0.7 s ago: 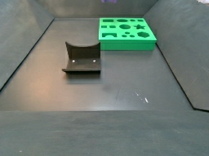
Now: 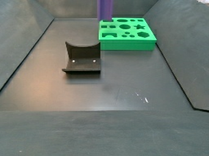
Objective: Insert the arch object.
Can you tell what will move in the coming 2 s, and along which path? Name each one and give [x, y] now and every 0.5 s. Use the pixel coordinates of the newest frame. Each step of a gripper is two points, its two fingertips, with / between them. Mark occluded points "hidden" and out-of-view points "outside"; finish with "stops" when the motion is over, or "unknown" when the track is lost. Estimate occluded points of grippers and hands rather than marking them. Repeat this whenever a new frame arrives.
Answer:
purple arch-shaped peg: [105, 4] [107, 9] [109, 14] [110, 18] [111, 21]
robot gripper: outside outside [100, 4]/[120, 4] [100, 8]/[120, 8] [101, 15]/[121, 15]

